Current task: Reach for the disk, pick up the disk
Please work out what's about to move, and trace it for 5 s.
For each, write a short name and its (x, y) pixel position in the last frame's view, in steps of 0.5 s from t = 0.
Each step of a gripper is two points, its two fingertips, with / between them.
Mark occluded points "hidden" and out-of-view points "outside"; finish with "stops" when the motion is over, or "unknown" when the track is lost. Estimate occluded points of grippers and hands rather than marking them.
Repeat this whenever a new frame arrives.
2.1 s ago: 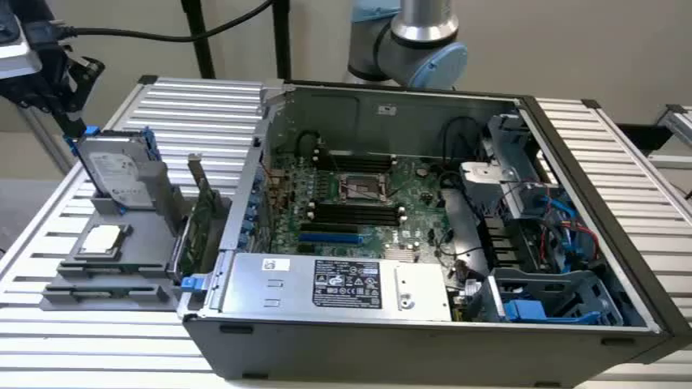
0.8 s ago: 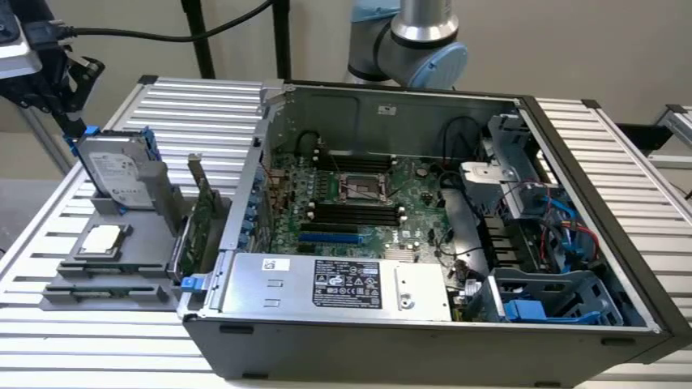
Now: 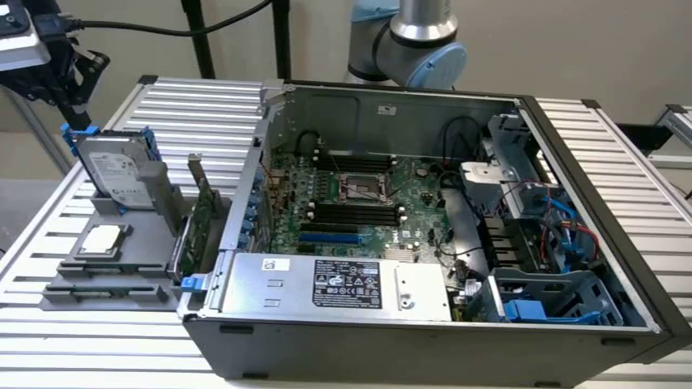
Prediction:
gripper: (88, 127)/(87, 127) (83, 119)/(83, 119) (79, 115)/(78, 115) stops

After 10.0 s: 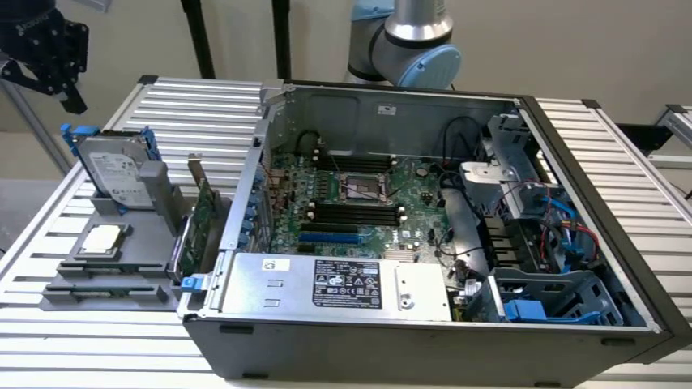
gripper: (81, 113)/(81, 113) (81, 113)/(80, 114) (80, 113)/(80, 113) (79, 112)/(79, 112) (78, 110)/(77, 110) (80, 107)/(75, 114) (83, 103)/(71, 119) (85, 106)/(68, 129) (87, 116)/(69, 139) (95, 121)/(79, 145) (100, 125)/(84, 148)

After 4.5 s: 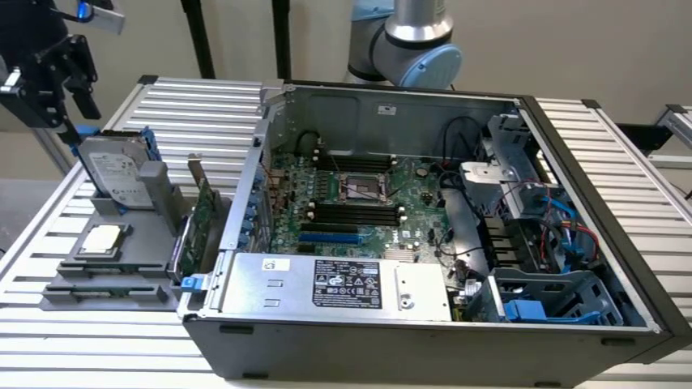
gripper: (95, 121)/(79, 145) (100, 125)/(84, 148) (103, 127)/(87, 150) (102, 132)/(87, 155) (102, 136)/(87, 159) (103, 137)/(88, 160) (106, 138)/(92, 161) (107, 139)/(92, 162) (105, 140)/(91, 162) (104, 143)/(92, 161) (103, 146)/(93, 160)

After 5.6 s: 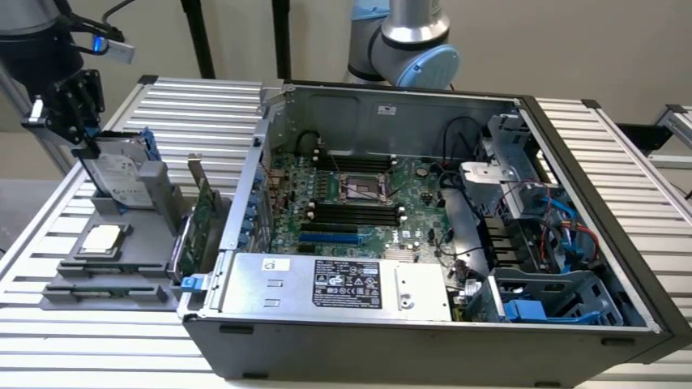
hard disk in blue caddy: (123, 172) (123, 172) (123, 172) (123, 171) (122, 169) (119, 162) (115, 153) (110, 140) (106, 128) (103, 115) (105, 102)
gripper: (102, 147)/(95, 159) (102, 148)/(95, 159) (102, 148)/(95, 159) (102, 148)/(95, 159) (101, 146)/(94, 157) (98, 141)/(91, 151) (91, 129)/(84, 139) (84, 116)/(76, 126) (77, 102)/(68, 112) (72, 88)/(63, 98) (72, 73)/(63, 83)

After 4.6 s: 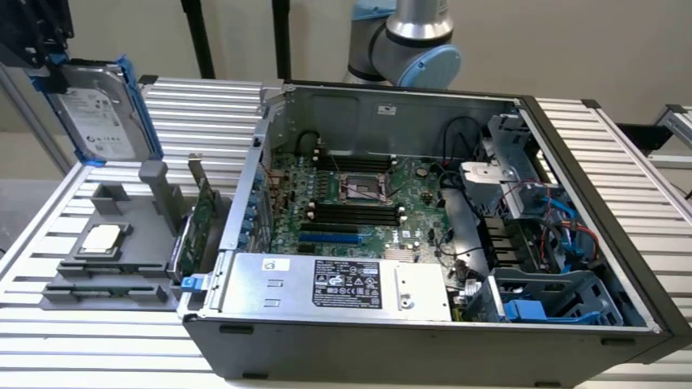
hard disk in blue caddy: (103, 112) (105, 99) (114, 89) (126, 80) (144, 77) (161, 74) (178, 71) (196, 70) (215, 72) (235, 74) (254, 77)
gripper: (72, 85)/(63, 95) (73, 70)/(63, 80) (83, 58)/(74, 68) (95, 49)/(87, 59) (110, 41)/(102, 51) (128, 38)/(120, 48) (146, 36)/(139, 46) (166, 35)/(159, 46) (185, 35)/(179, 46) (205, 38)/(200, 49) (226, 41)/(222, 53)

